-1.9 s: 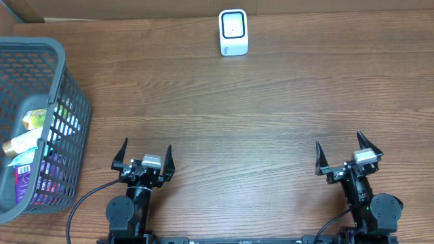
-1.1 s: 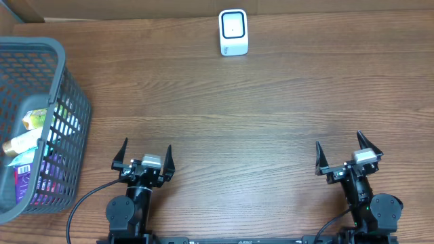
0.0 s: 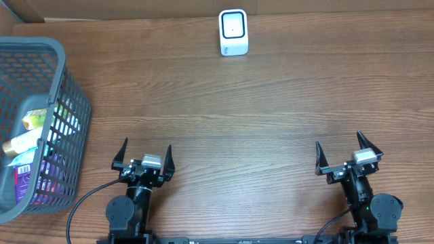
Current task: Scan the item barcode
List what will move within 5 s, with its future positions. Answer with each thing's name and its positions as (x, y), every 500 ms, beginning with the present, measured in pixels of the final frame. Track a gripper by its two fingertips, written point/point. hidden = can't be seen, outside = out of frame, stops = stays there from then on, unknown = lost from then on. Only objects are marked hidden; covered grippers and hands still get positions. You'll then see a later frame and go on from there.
robot's left gripper: (129, 140)/(165, 146) (127, 140)/(163, 145) (125, 139)/(162, 144) (119, 137)/(161, 143) (117, 121)/(162, 133) (127, 78)/(169, 94) (153, 94)/(184, 102) (88, 76)/(116, 63) (12, 138)/(30, 108) (6, 164)/(27, 125) (23, 190)/(40, 155)
robot's right gripper: (318, 141)/(356, 132) (318, 141)/(356, 132) (316, 141)/(355, 129) (322, 138)/(363, 125) (317, 119)/(358, 98) (313, 99)/(347, 83) (304, 100)/(332, 92) (301, 101)/(327, 94) (301, 105)/(327, 99) (301, 106)/(327, 100) (302, 107)/(328, 102)

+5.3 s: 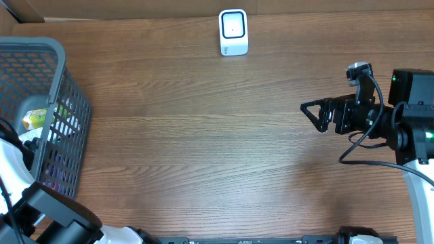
purple package: (38, 179) (38, 179) (39, 180) (40, 179) (42, 178) (43, 177) (49, 176) (47, 175) (36, 171) (47, 176) (47, 176)
robot's left gripper: (32, 187)/(51, 157) (44, 171)/(62, 151) (50, 173)/(54, 169) (38, 165)/(38, 165) outside/(5, 132) (27, 173)/(56, 148) (47, 179)/(72, 163) (56, 168)/(56, 168) outside outside/(28, 120) (35, 176)/(61, 147)

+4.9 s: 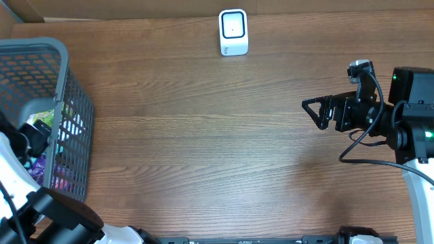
purple package: (47, 176) (47, 176) (47, 176) (26, 159) (30, 85) (131, 65) (202, 106) (215, 122) stops
robot's left gripper: (29, 172)/(55, 142) (45, 188)/(68, 160) (51, 177)/(51, 176) (26, 161)/(26, 160) (1, 62)/(2, 62) (163, 62)/(163, 62) (211, 110)/(211, 110) (202, 105)/(235, 98) (85, 72)/(120, 43) (10, 136)/(28, 96) (28, 161)/(39, 126)

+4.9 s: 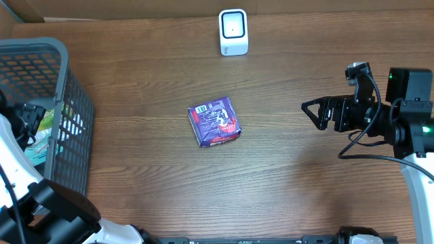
teal packet: (35, 150) (35, 150) (43, 159) (44, 161) (44, 161) (45, 161) (39, 150) (25, 95) (88, 51) (150, 102) (177, 128)
robot's left gripper: (25, 159)/(37, 123) (34, 159)/(42, 131) (44, 166)/(50, 148) (53, 183)/(63, 152) (46, 181)/(54, 149) (51, 167)/(53, 161) (51, 160)/(53, 156) (4, 84)/(7, 79) (116, 71)/(121, 70) (171, 116)/(175, 117) (168, 132)/(189, 133)

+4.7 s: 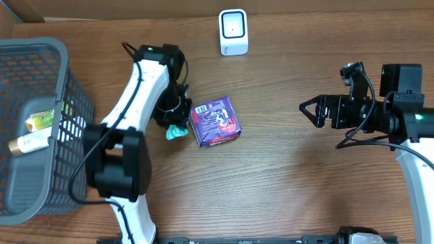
teal packet: (175, 123) (179, 131) (180, 135) stops
white tube with gold cap: (47, 137) (47, 137) (47, 137) (47, 137) (47, 137) (47, 137) (47, 137) (47, 137) (48, 141) (41, 135) (27, 99)
green and yellow packet: (49, 118) (49, 118) (49, 118) (49, 118) (49, 118) (49, 118) (49, 116) (52, 109) stops
robot's left gripper: (174, 129)/(182, 130) (166, 125)/(188, 126) (115, 66)/(150, 55) (0, 119)/(23, 79) (17, 142)/(32, 106) (32, 147)/(44, 114) (43, 151)/(54, 120) (50, 155)/(61, 126) (52, 142)/(53, 141) (50, 141)/(50, 140) outside/(0, 79)

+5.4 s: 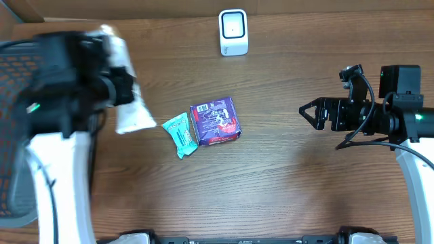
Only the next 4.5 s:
purple package: (215, 121) (217, 121) (229, 123) (247, 127) stops
teal packet: (180, 135) (183, 134) (197, 129) (213, 127) stops
white tube with gold cap: (123, 81) (157, 126) (176, 123) (184, 122) stops
robot's left gripper: (132, 85)/(133, 85) (154, 131)/(154, 131) (179, 122)/(182, 122) (174, 114)/(193, 117) (81, 57)/(115, 44) (5, 101)/(25, 70) (36, 117)/(49, 90) (51, 127)/(63, 101) (56, 127)/(67, 104) (66, 137)/(76, 116)

